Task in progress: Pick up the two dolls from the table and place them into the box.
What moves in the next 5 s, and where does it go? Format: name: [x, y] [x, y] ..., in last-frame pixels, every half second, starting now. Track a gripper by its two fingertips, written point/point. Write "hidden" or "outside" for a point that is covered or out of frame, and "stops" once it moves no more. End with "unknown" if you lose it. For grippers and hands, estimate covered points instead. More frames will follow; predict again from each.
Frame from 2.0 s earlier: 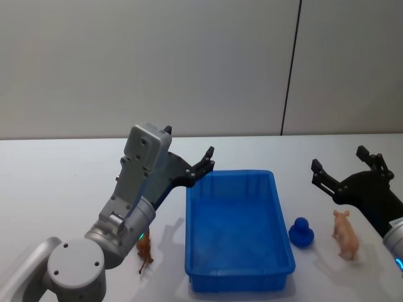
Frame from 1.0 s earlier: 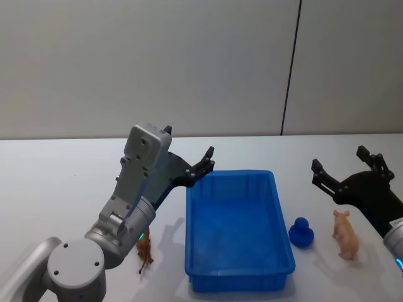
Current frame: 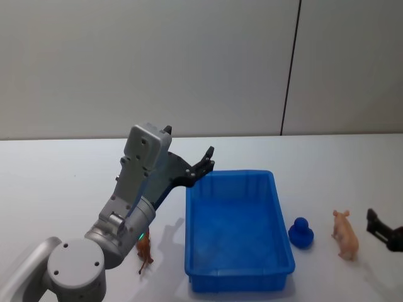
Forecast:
pink toy pig: [346, 235] [346, 235] [346, 235] [346, 235] [342, 234] [339, 227] [326, 198] [293, 176] [259, 186] [236, 199] [244, 223]
robot's right gripper: [370, 216]/outside [347, 234]/[386, 226] [330, 242]/[368, 233] [324, 241]/[357, 232] [330, 238]/[346, 234] [330, 232]/[343, 228] [317, 205]/[331, 200] [287, 186]/[300, 178] [249, 192]/[261, 183] [231, 210]/[241, 201] [221, 223]/[242, 206]

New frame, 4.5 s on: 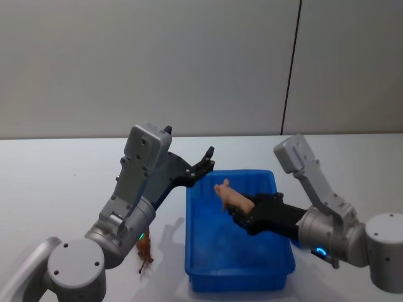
pink toy pig: [236, 199] [244, 223] stops
blue toy duck: [301, 233] [301, 233] [301, 233] [301, 233] [301, 233] [301, 233] [301, 233] [301, 233] [301, 233] [301, 232] [303, 221]
robot's right gripper: [231, 210]/[241, 201] [221, 223]/[242, 206] [224, 217]/[251, 196] [264, 196]/[293, 175] [317, 209]/[349, 191] [327, 245]/[360, 228] [319, 257]/[351, 239] [306, 252]/[336, 235] [294, 247]/[323, 229] [296, 242]/[314, 231] [300, 234]/[313, 227]

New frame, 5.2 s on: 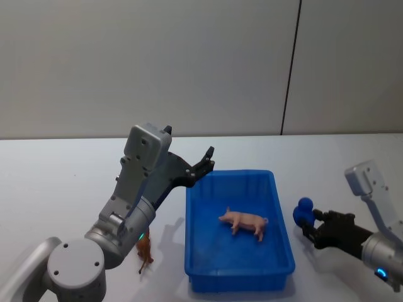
blue toy duck: [304, 214] [283, 217] [261, 220] [236, 236] [217, 258] stops
robot's left gripper: [169, 127]/[209, 147] [169, 127]/[209, 147] [169, 127]/[209, 147] [169, 127]/[209, 147] [169, 127]/[209, 147] [169, 127]/[209, 147] [169, 127]/[209, 147] [169, 127]/[209, 147] [159, 137]/[199, 156] [136, 171]/[177, 186] [122, 215]/[162, 228]
robot's right gripper: [302, 224]/[314, 217] [291, 194]/[300, 188] [265, 198]/[271, 193] [240, 225]/[253, 212] [231, 233]/[254, 210] [251, 202]/[276, 182] [294, 174]/[322, 163] [336, 166]/[368, 163] [381, 167]/outside [399, 169]/outside outside

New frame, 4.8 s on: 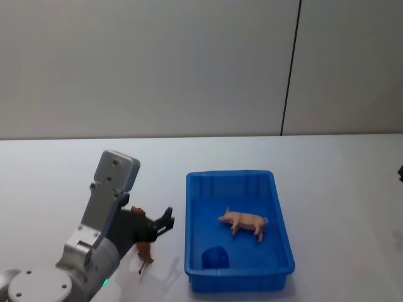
brown toy lion: [142, 235] [142, 235] [142, 235] [142, 235] [142, 235] [142, 230] [143, 225] [143, 213] [150, 177] [179, 156] [216, 156]
robot's left gripper: [126, 196]/[167, 210] [120, 235]/[160, 245] [122, 245]/[162, 252] [119, 240]/[158, 245] [128, 237]/[165, 242] [139, 239]/[165, 242] [146, 240]/[159, 242] [139, 223]/[152, 225] [147, 185]/[160, 187] [178, 166]/[191, 169] [216, 167]/[228, 170]

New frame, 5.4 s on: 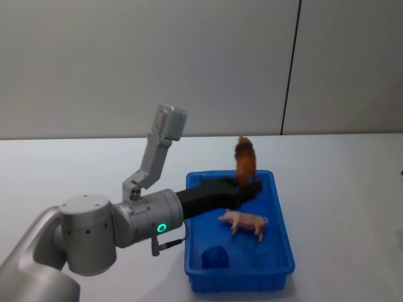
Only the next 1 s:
brown toy lion: [246, 165] [257, 242] [234, 240]
robot's left gripper: [247, 177]/[260, 182] [268, 187]/[293, 197] [259, 177]/[288, 190]

